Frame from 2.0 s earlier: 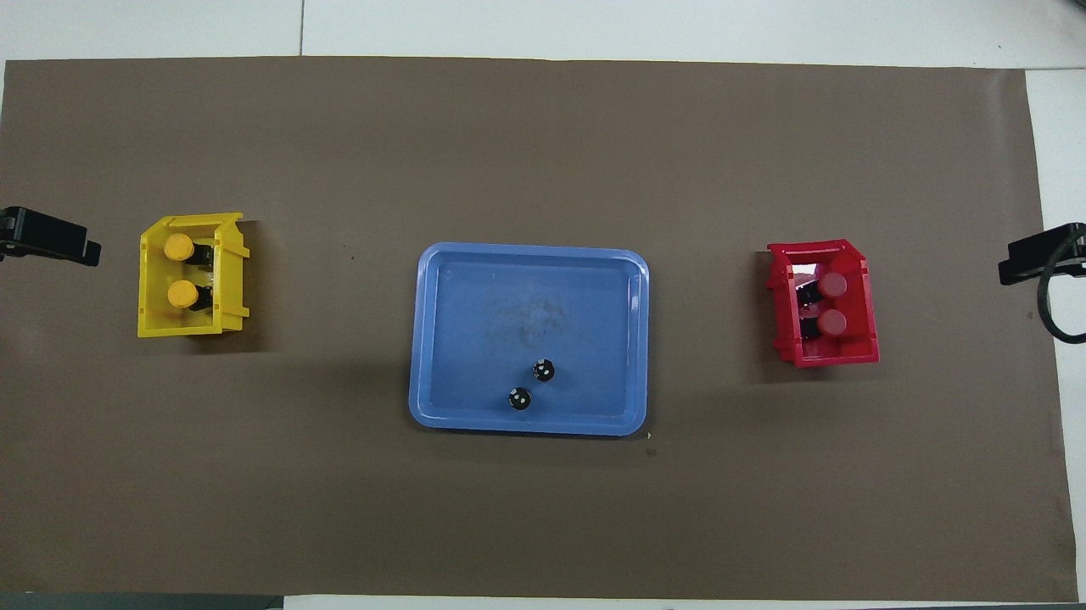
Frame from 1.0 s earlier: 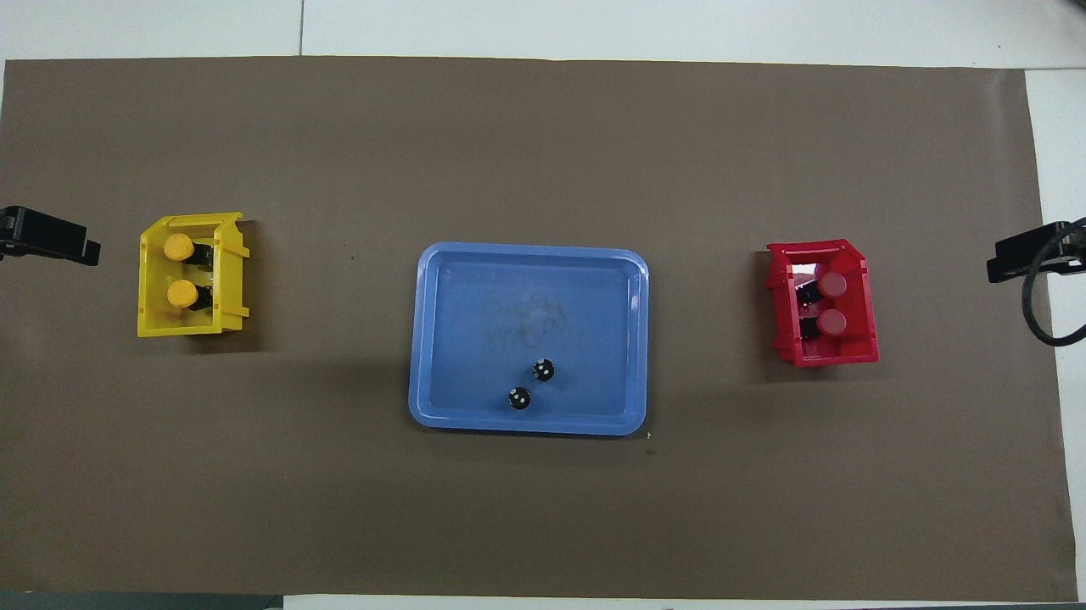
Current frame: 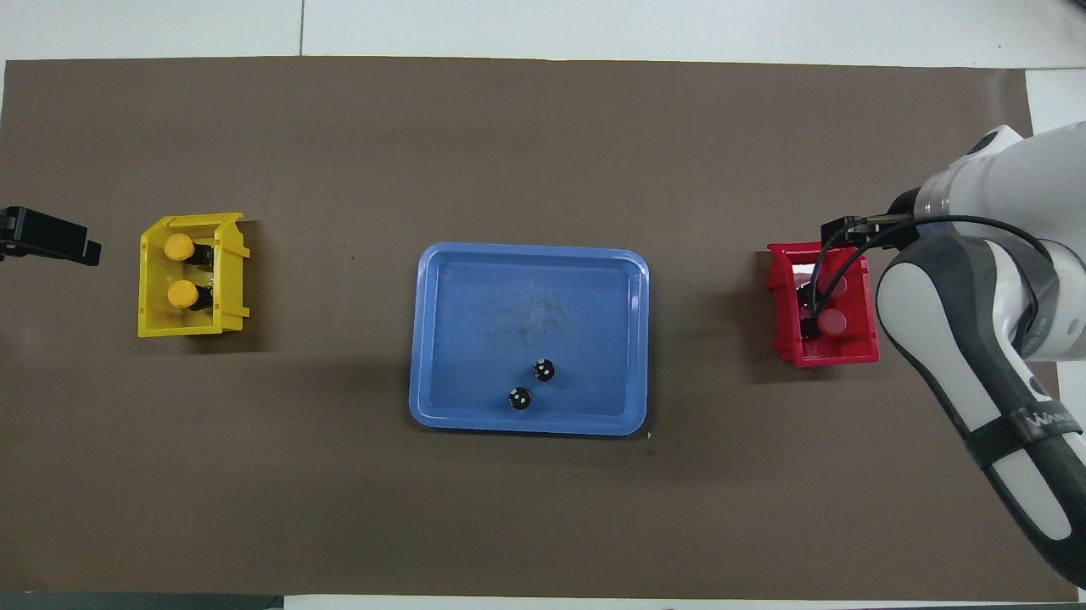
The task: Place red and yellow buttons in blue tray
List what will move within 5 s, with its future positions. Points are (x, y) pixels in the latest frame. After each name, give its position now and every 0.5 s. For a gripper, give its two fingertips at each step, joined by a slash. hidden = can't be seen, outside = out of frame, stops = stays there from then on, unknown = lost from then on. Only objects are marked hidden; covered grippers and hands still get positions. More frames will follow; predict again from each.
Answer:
red button: (825, 286) (825, 286) (825, 286) (825, 286) (820, 253) (582, 266) hidden hidden (550, 305) stops
yellow button: (187, 249) (187, 249) (187, 249) (187, 249) (187, 249) (187, 249) (187, 249) (187, 249) (182, 237) (417, 277) hidden
robot's left gripper: (87, 253)/outside (86, 245)/outside (86, 245)/outside (80, 248)/outside (124, 216)/(46, 221) (184, 225)/(134, 227) (192, 233)/(143, 236) (193, 238)/(157, 240) (182, 202)/(151, 204) (425, 253)/(397, 259) (484, 303)/(458, 310)
robot's right gripper: (883, 239)/(828, 240) (856, 264)/(811, 265) (848, 274)/(807, 275) (839, 282)/(812, 283) (846, 239)/(816, 241) (612, 261)/(581, 259) (562, 290)/(534, 287) (564, 301)/(534, 298) (653, 248)/(593, 242) (879, 287)/(820, 290) (863, 314)/(814, 317)

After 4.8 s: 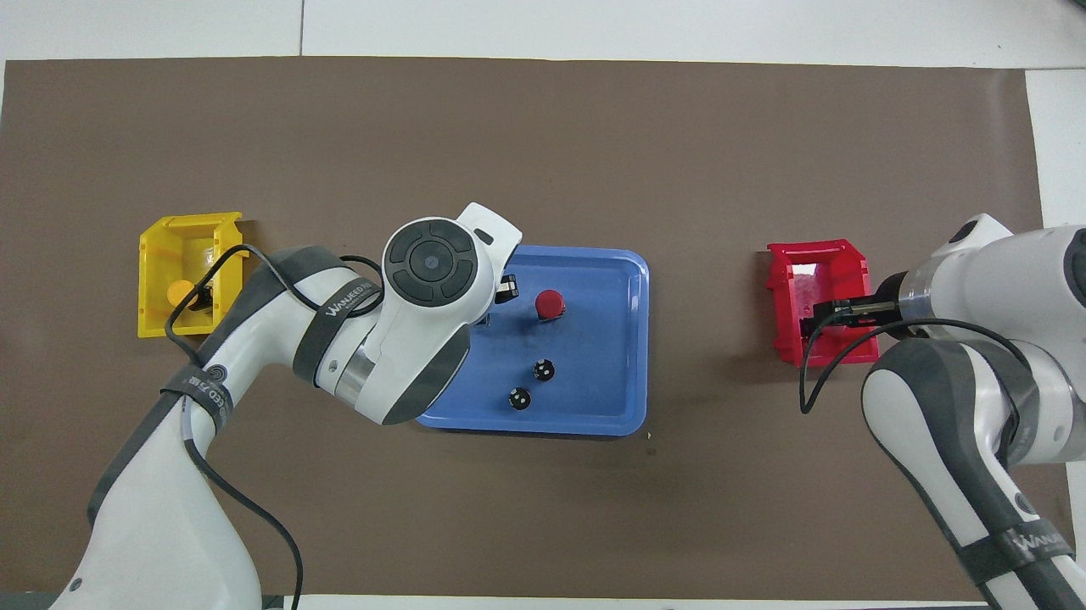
red button: (825, 324) (825, 324) (825, 324) (825, 323) (826, 288) hidden hidden hidden hidden (608, 312) (608, 312)
robot's left gripper: (476, 299)/(449, 304) (492, 299)/(467, 306) (502, 294)/(460, 305) (421, 258)/(354, 275) (148, 241)/(65, 240) (177, 236)/(106, 236) (203, 264)/(153, 264) (189, 271)/(139, 274) (190, 279)/(141, 282) (197, 285)/(148, 287) (189, 276)/(161, 277)
robot's right gripper: (874, 312)/(822, 315) (851, 315)/(807, 318) (849, 316)/(809, 319) (842, 321)/(815, 323) (790, 265)/(759, 267) (654, 283)/(625, 283) (630, 300)/(603, 300) (626, 311)/(597, 312) (682, 267)/(616, 263) (995, 240)/(904, 225) outside/(1001, 264)

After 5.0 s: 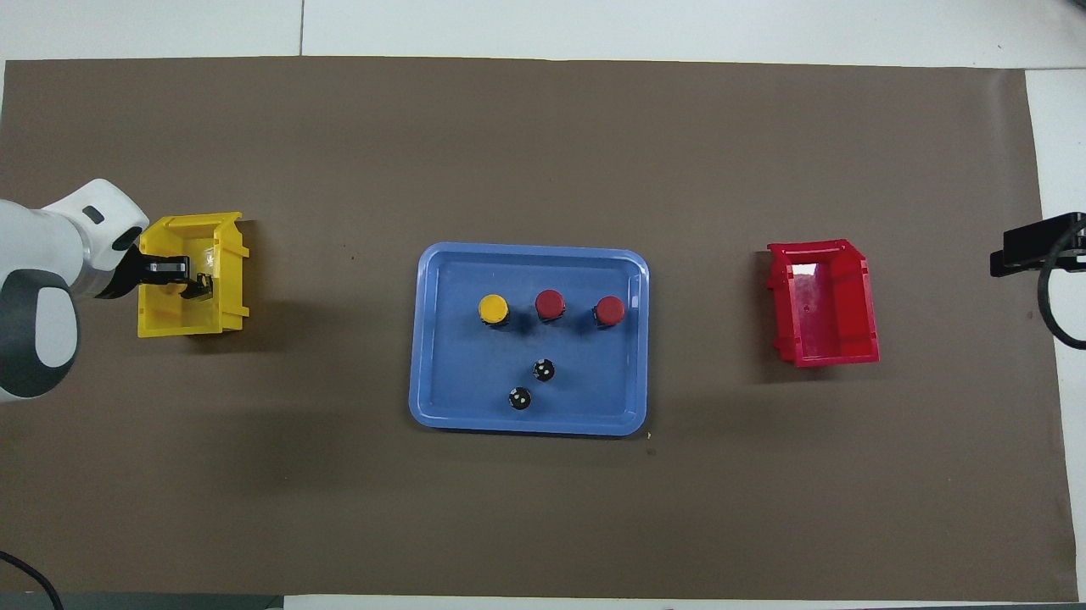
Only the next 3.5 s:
yellow button: (187, 285) (260, 253) (433, 291) hidden hidden (446, 300) stops
robot's left gripper: (186, 273)/(158, 275) (274, 237)/(241, 241) (430, 279)/(401, 283) (450, 291)/(423, 295) (463, 294)/(409, 301) (366, 267)/(293, 271) (210, 262)/(128, 265) (105, 280)/(16, 290)

